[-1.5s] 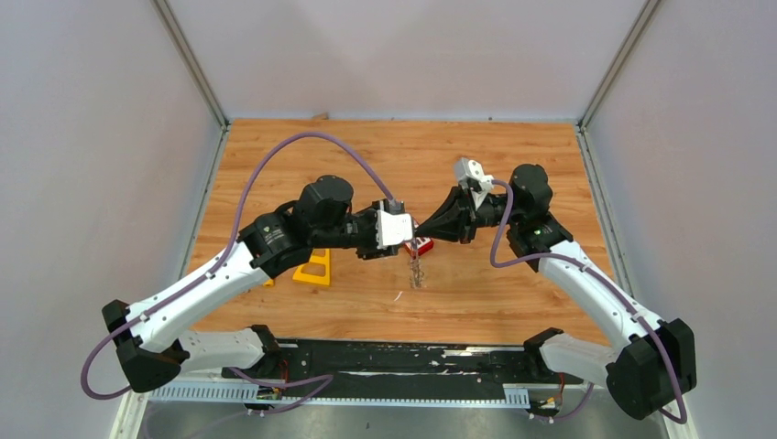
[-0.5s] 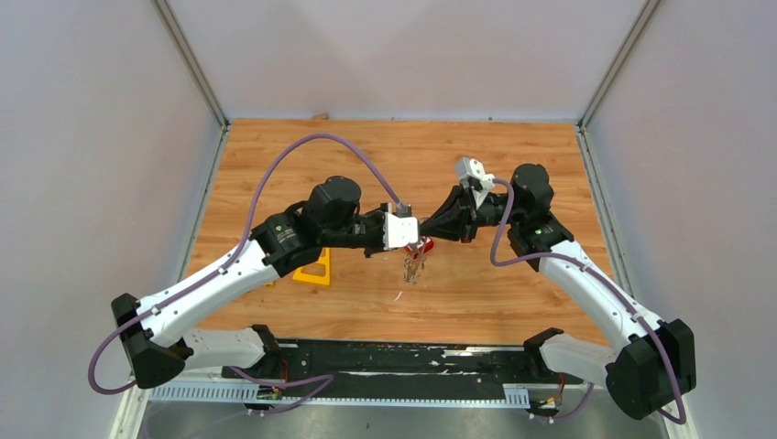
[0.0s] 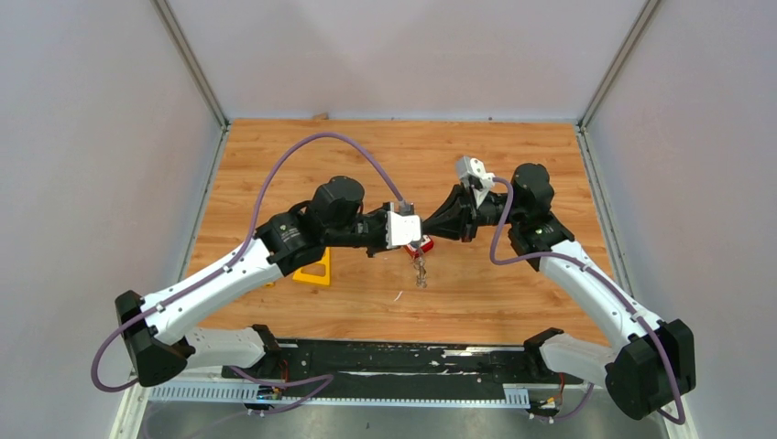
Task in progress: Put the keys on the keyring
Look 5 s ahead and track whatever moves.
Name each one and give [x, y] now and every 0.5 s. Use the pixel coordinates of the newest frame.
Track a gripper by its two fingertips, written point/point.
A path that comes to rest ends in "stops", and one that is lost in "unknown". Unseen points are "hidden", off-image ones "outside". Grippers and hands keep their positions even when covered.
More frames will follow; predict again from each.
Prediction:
robot's left gripper: [414, 236]/[414, 236] [415, 237]/[416, 247] [405, 217]/[408, 240] [416, 226]/[417, 236] [418, 234]/[418, 234] [408, 223]/[408, 223] [403, 241]/[403, 241] [411, 242]/[411, 242] [410, 243]/[410, 243] [393, 221]/[397, 239] [406, 227]/[407, 239]

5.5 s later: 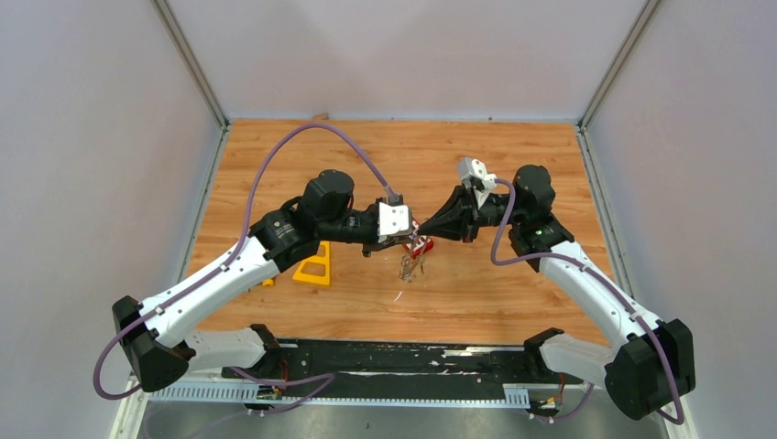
large metal keyring: [413, 257] [412, 260] [432, 258] [415, 247] [417, 250] [427, 258] [427, 253] [406, 256] [410, 258] [413, 260] [414, 262]

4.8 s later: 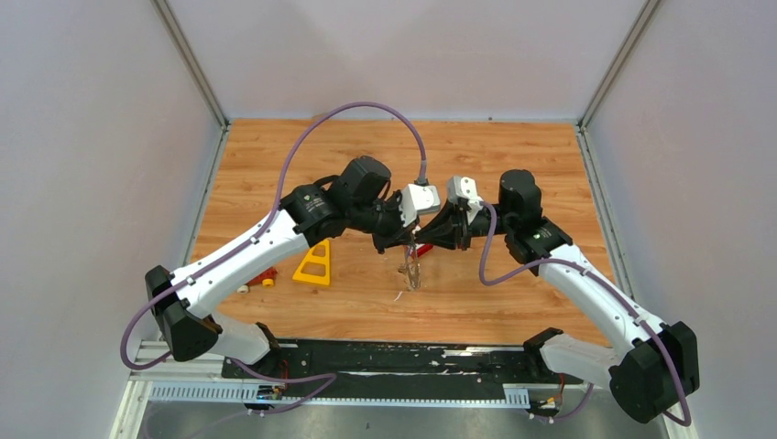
large metal keyring: [413, 262] [416, 263] [418, 263] [413, 260] [415, 258] [418, 257] [414, 253] [412, 256] [423, 246] [434, 237] [440, 240]
robot's left gripper: [414, 243]/[414, 243] [413, 241]/[413, 241] [413, 242]/[413, 242] [399, 227]/[404, 253] [408, 230]/[412, 253] [415, 235]/[417, 248] [416, 244]/[416, 244] [414, 239]/[414, 239] [410, 236]/[410, 236] [414, 226]/[414, 226] [464, 200]/[464, 200]
robot's right gripper: [414, 239]/[414, 235] [414, 241]/[414, 238] [414, 240]/[414, 239] [416, 237]/[416, 237] [417, 233]/[417, 232] [418, 232]/[418, 231] [418, 231]/[418, 230] [418, 231]/[418, 230] [419, 230]/[419, 229] [424, 224]/[424, 223] [473, 209]/[479, 199]

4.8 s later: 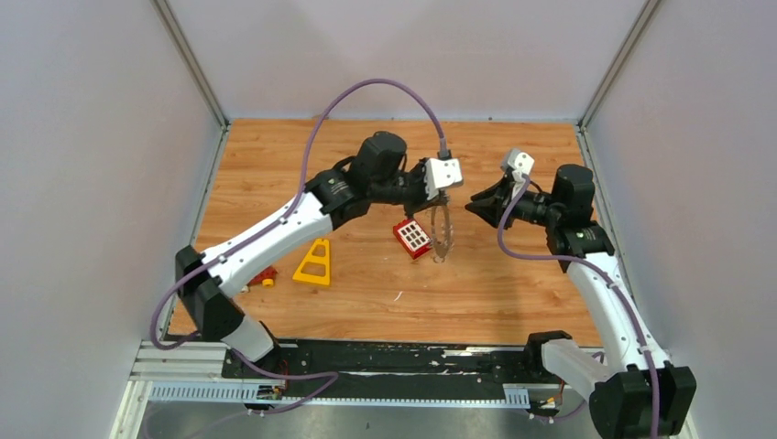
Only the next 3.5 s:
large metal keyring: [442, 230] [436, 261] [430, 287] [425, 289] [421, 290] stops
robot's left gripper: [448, 202]/[448, 202] [442, 242]/[442, 242] [398, 297]/[398, 297] [377, 313]/[377, 313] [364, 305]/[364, 324] [333, 228]/[350, 257] [291, 188]/[324, 207] [279, 184]/[316, 200]
robot's right gripper: [465, 206]/[469, 198] [488, 207]/[498, 198] [496, 207]/[506, 198] [496, 210]/[507, 200] [494, 211]/[507, 200] [487, 220]/[513, 196] [489, 219]/[517, 196] [490, 213]/[518, 191]

